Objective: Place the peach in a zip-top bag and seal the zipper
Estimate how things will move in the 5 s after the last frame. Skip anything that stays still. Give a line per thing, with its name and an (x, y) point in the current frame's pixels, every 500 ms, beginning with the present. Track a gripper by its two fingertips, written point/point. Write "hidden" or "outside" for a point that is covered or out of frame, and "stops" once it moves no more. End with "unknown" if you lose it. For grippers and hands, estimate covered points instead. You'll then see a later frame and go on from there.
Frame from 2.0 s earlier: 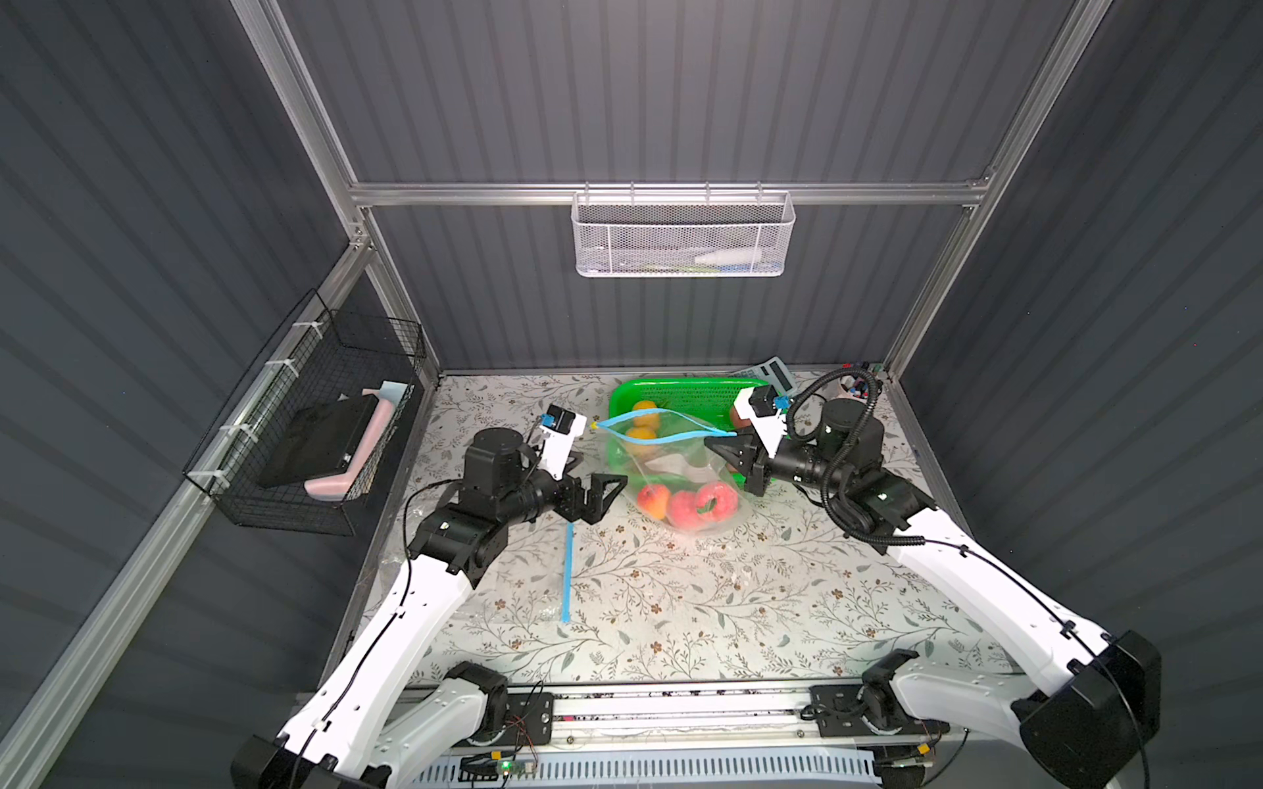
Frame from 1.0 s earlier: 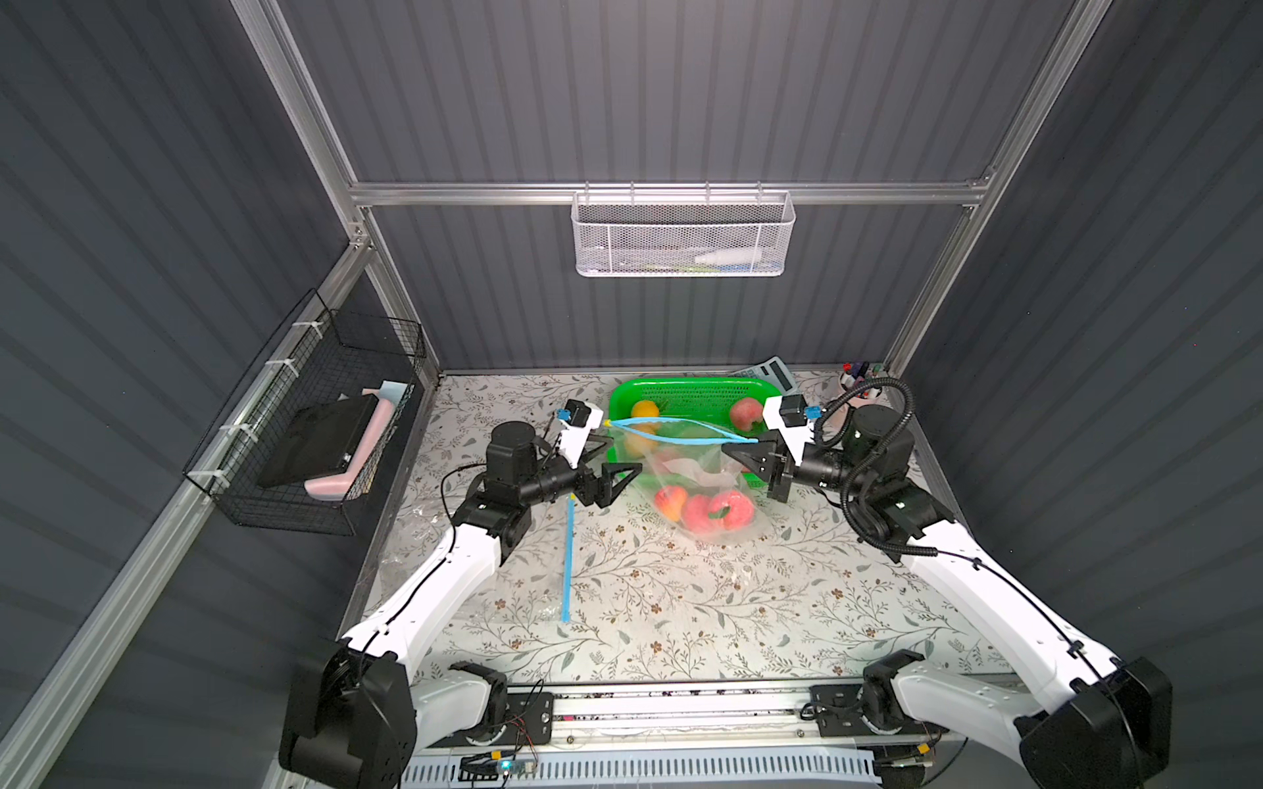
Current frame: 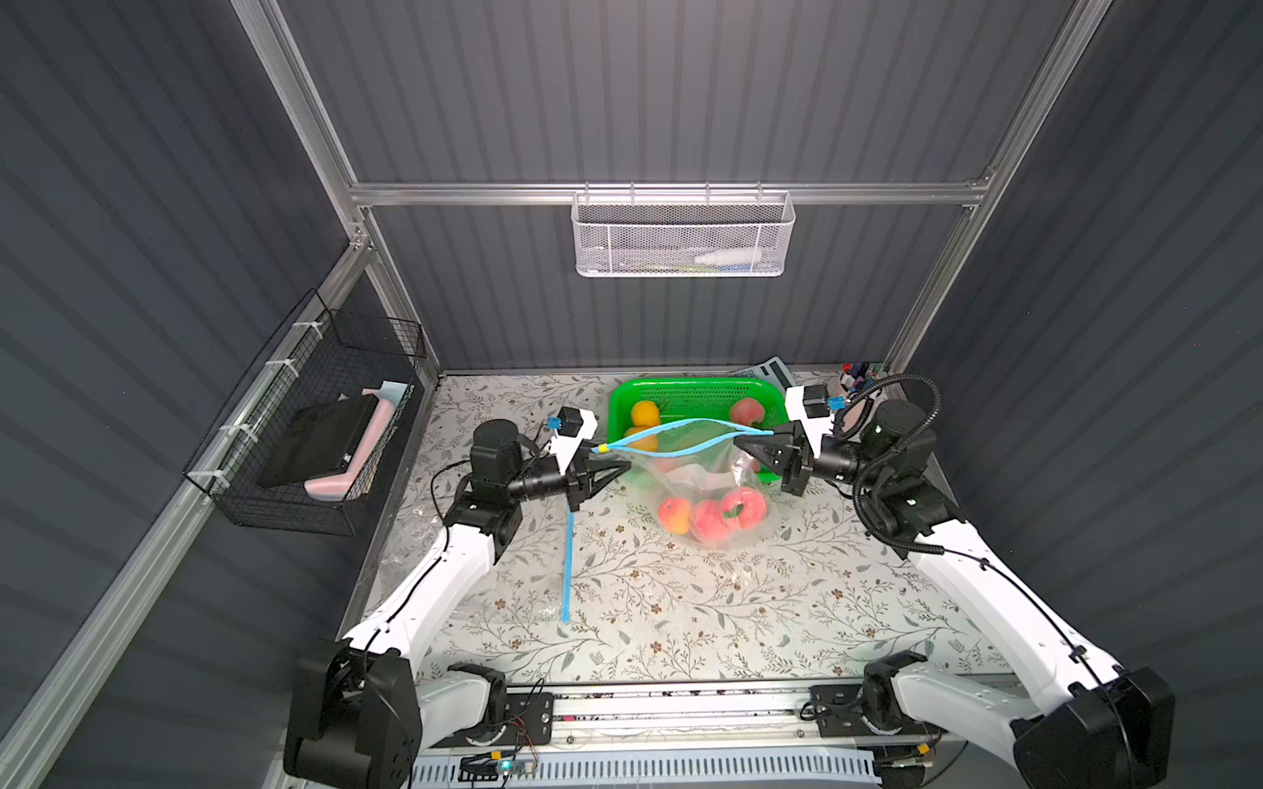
clear zip-top bag of peaches: (701, 479) (691, 476) (675, 473) (675, 475) (677, 480) stops
robot's left gripper: (625, 455)/(629, 464) (625, 459)/(625, 460) (624, 434)/(624, 435) (622, 435)/(622, 436) (625, 439)/(625, 440) (625, 439)/(626, 441) (626, 445)/(626, 447) (625, 438)/(630, 459) (625, 440)/(627, 446) stops
robot's right gripper: (735, 439)/(735, 438) (743, 441)/(743, 441) (751, 421)/(772, 398) (661, 429)/(676, 396) (618, 436)/(624, 411) (617, 431)/(618, 428) (631, 436)/(631, 433) (630, 432)/(631, 429) (625, 437)/(625, 434) (625, 438)/(625, 435) (634, 446)/(634, 442)

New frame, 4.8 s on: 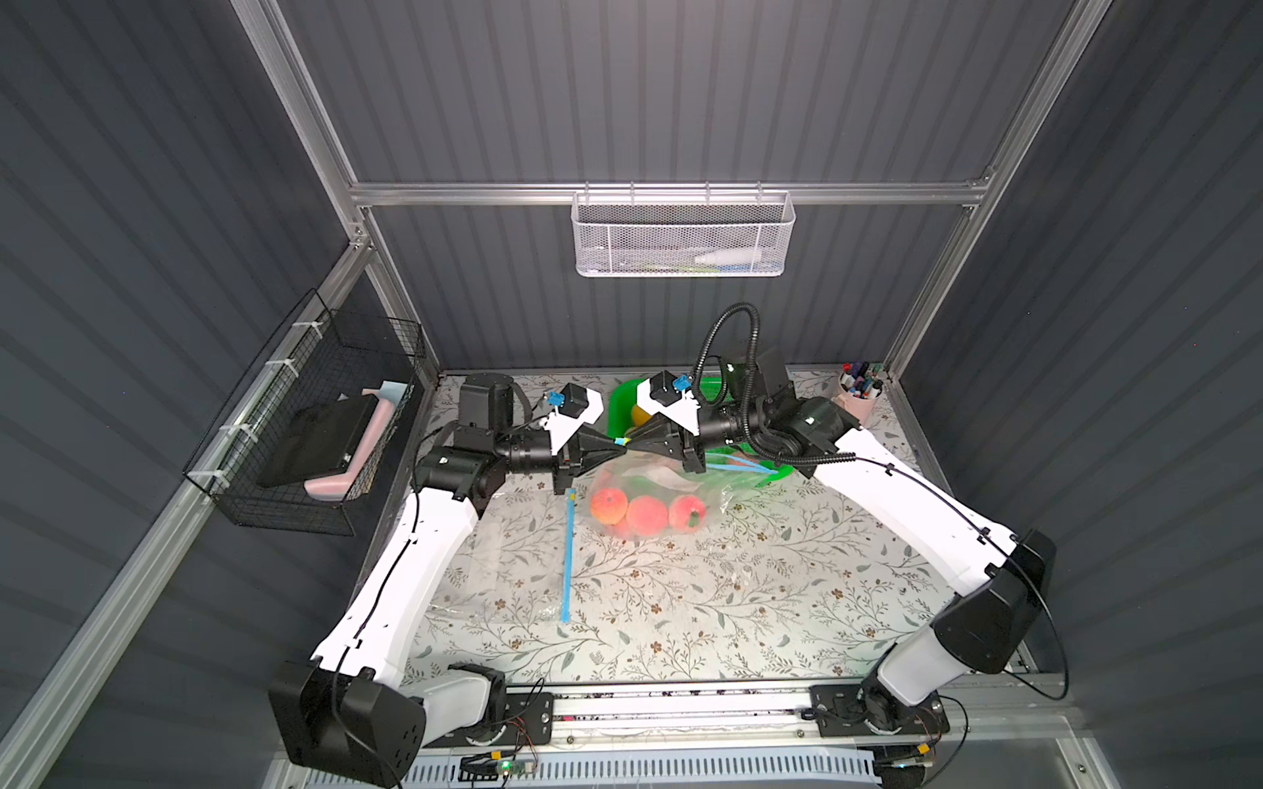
clear zip-top bag of peaches: (665, 487) (682, 486) (696, 486) (685, 491) (683, 493) (683, 493) (678, 492) (673, 491) (670, 482) stops
robot's left gripper: (624, 448)/(624, 449) (624, 450)/(625, 452) (611, 433)/(616, 446) (643, 426)/(650, 453) (656, 433)/(659, 446) (657, 441)/(657, 443) (649, 443)/(649, 445) (635, 433)/(636, 434) (621, 423)/(622, 424) (611, 420)/(612, 421) (610, 420)/(611, 422)
robot's right gripper: (629, 444)/(629, 440) (640, 448)/(640, 444) (677, 433)/(678, 429) (666, 439)/(666, 436) (662, 442)/(662, 438) (662, 443)/(662, 439) (662, 448)/(662, 444) (689, 444)/(689, 441) (716, 441)/(717, 437) (740, 445)/(741, 441) (759, 444)/(760, 441)

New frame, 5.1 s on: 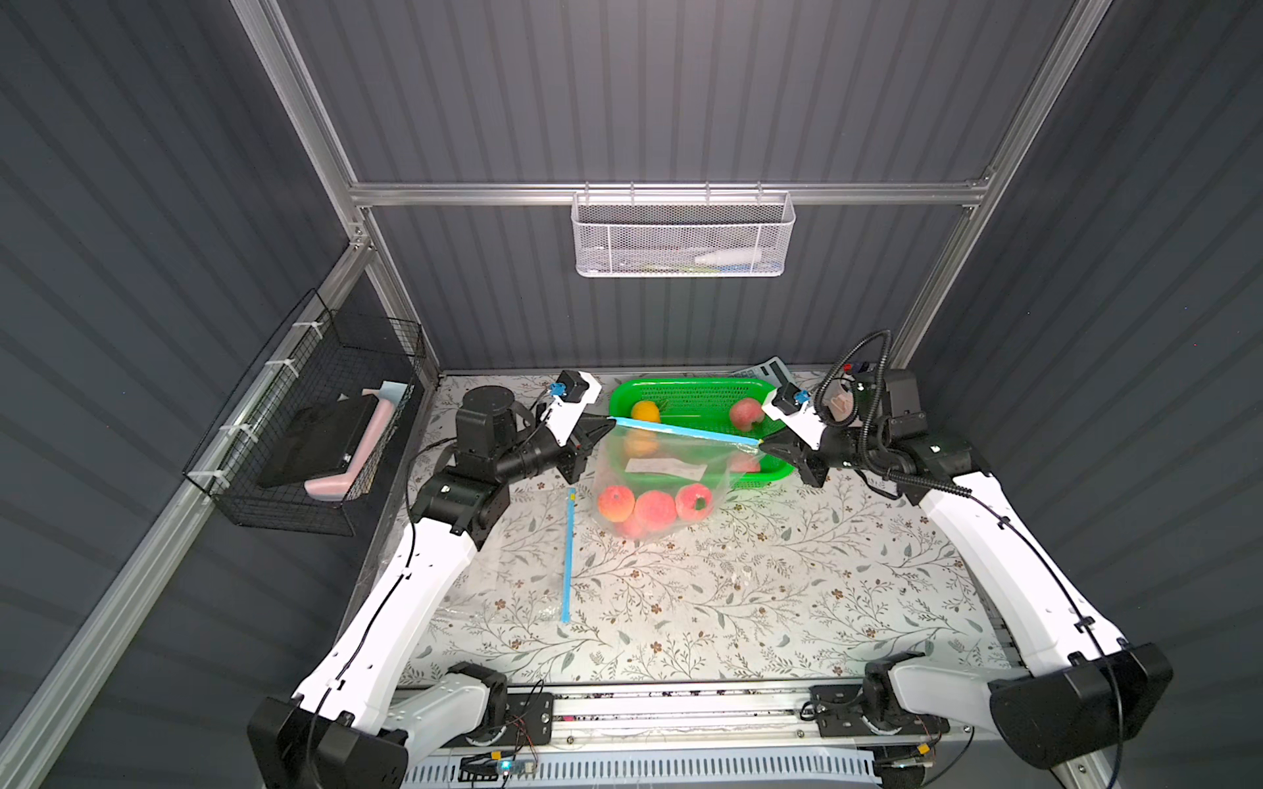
clear zip-top bag of peaches: (667, 475) (669, 478) (670, 482) (711, 487) (761, 494) (841, 509) (870, 536) (877, 540) stops
robot's left gripper: (610, 420)/(611, 421) (621, 426)/(622, 428) (629, 430)/(630, 431) (604, 402)/(629, 429) (538, 400)/(590, 406) (534, 418)/(585, 419) (537, 450)/(586, 446) (550, 519)/(582, 517) (559, 535)/(576, 535) (564, 538)/(572, 538) (572, 531)/(573, 531)
robot's right gripper: (763, 446)/(765, 443) (752, 453)/(765, 427) (675, 458)/(687, 424) (685, 439)/(686, 439) (801, 446)/(802, 446) (925, 456)/(926, 457) (866, 433)/(899, 446) (762, 485)/(790, 497) (753, 481)/(783, 495) (752, 480)/(782, 494) (739, 483)/(768, 495)

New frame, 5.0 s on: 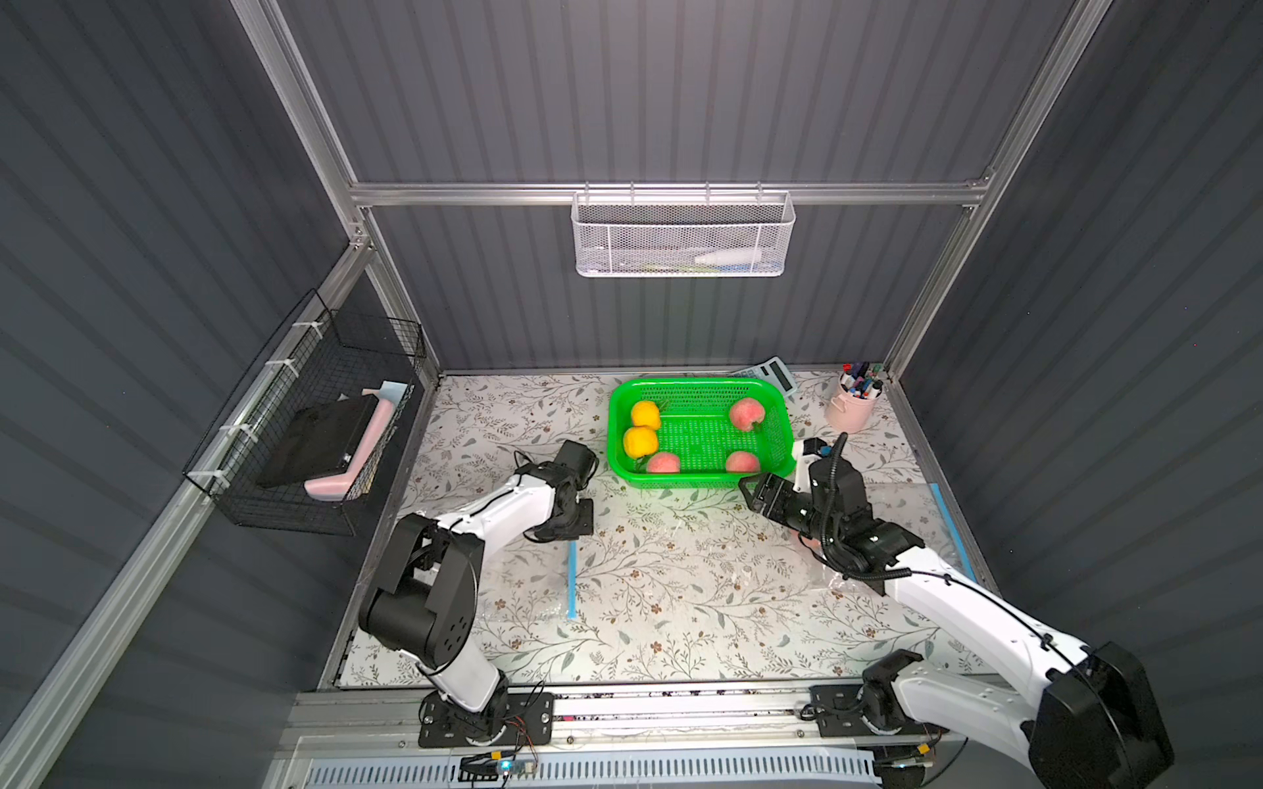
clear bag with blue zipper: (513, 554) (531, 542) (540, 537) (539, 531) (537, 522) (540, 522) (538, 510) (534, 499) (542, 494) stops
robot's left gripper: (571, 532)/(573, 531) (587, 504)/(588, 504) (592, 505)/(594, 505) (591, 502)/(592, 502) (574, 513)/(591, 513) (569, 506)/(571, 506) (549, 478)/(551, 478) (536, 463)/(538, 463) (568, 466)/(570, 465) (576, 465)/(578, 465) (580, 466)/(582, 466)
robot's right gripper: (741, 482)/(770, 495) (639, 512)/(668, 515) (598, 524)/(613, 527) (593, 502)/(593, 502) (587, 486)/(588, 487) (592, 493)/(593, 493) (607, 495)/(620, 497) (596, 479)/(611, 481) (592, 440)/(631, 433) (637, 418)/(678, 419) (625, 437)/(658, 438)

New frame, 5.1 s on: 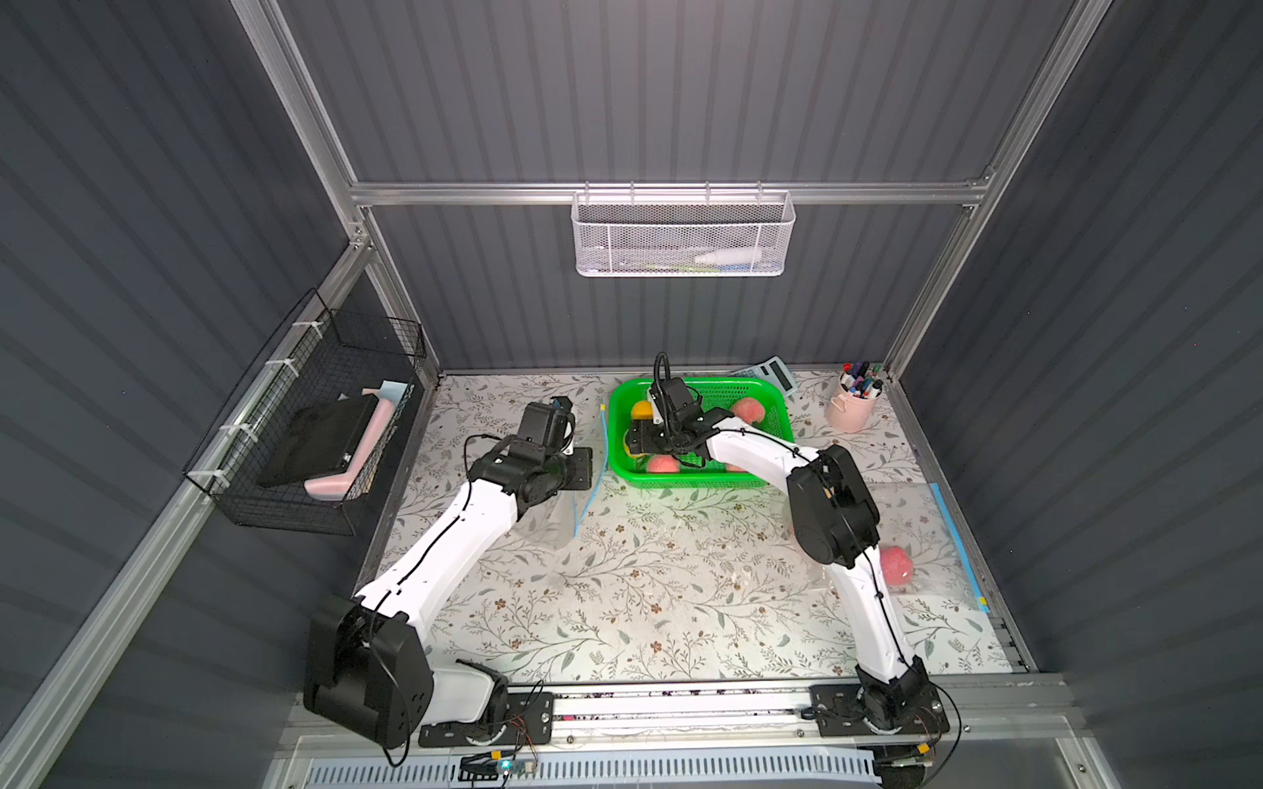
clear bag with blue zipper: (551, 491) (553, 491) (557, 491) (559, 487) (560, 478) (560, 469) (559, 469) (562, 470) (568, 471) stops
yellow peach: (639, 442) (644, 422) (641, 418) (626, 431) (617, 439) (613, 441) (612, 436) (612, 442) (616, 455) stops
robot's left gripper: (581, 465)/(583, 465) (588, 466)/(590, 466) (597, 468)/(598, 468) (600, 464)/(602, 464) (599, 451)/(600, 451) (591, 439)/(592, 439) (590, 438)/(591, 438) (593, 440)/(595, 440) (603, 442)/(605, 442) stops
robot's right gripper: (626, 440)/(658, 440) (638, 432)/(660, 434) (649, 408)/(667, 410) (634, 426)/(647, 428) (626, 436)/(642, 438) (613, 442)/(634, 438) (612, 432)/(630, 439) (616, 440)/(631, 448) (610, 454)/(632, 455) (602, 453)/(626, 457) (606, 454)/(627, 465)

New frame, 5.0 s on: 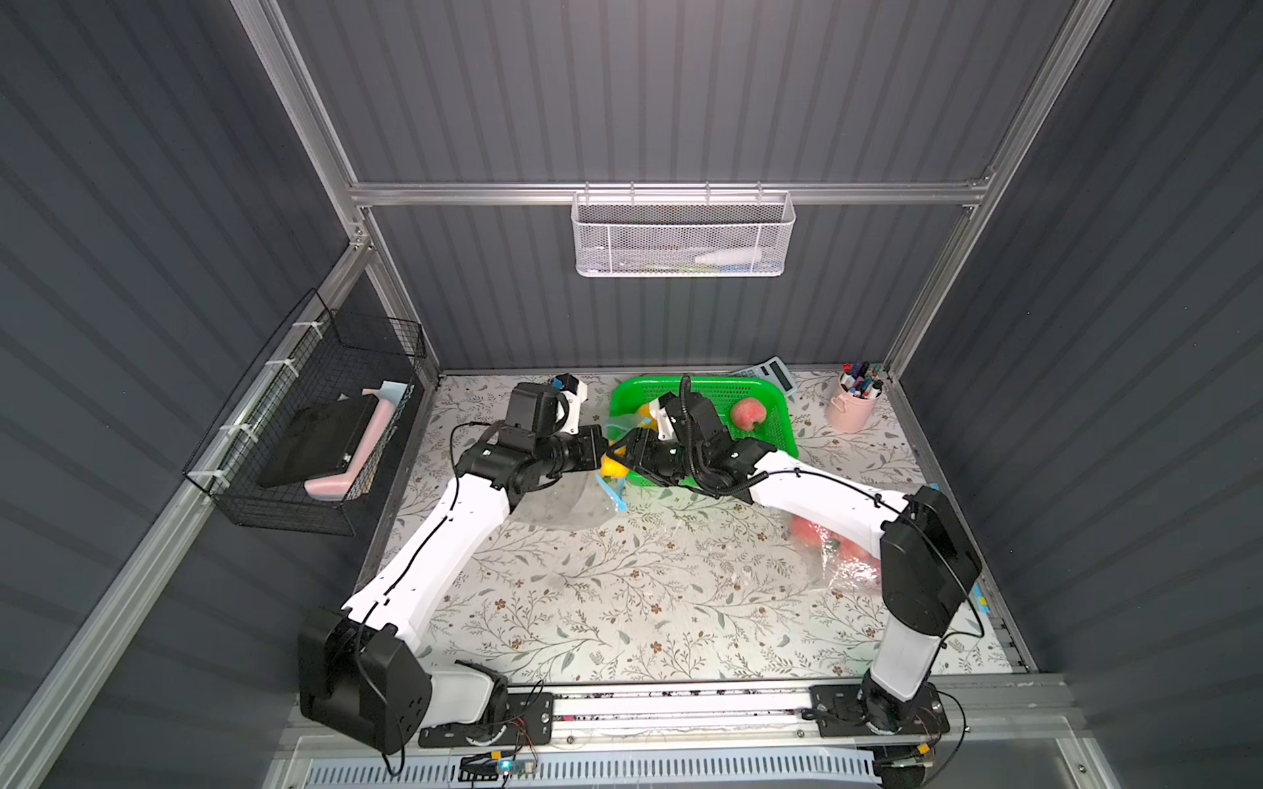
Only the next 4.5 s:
yellow peach: (616, 460) (612, 460) (610, 465) (611, 465) (612, 463) (615, 460) (613, 453) (609, 440) (602, 434) (598, 437)
robot's right gripper: (607, 453)/(628, 465) (600, 450)/(633, 460) (601, 450)/(619, 457) (603, 439)/(617, 447) (617, 417)/(632, 426) (639, 440)/(658, 454) (608, 465)/(622, 475) (601, 447)/(615, 453) (609, 446)/(629, 451) (622, 462)/(639, 470)

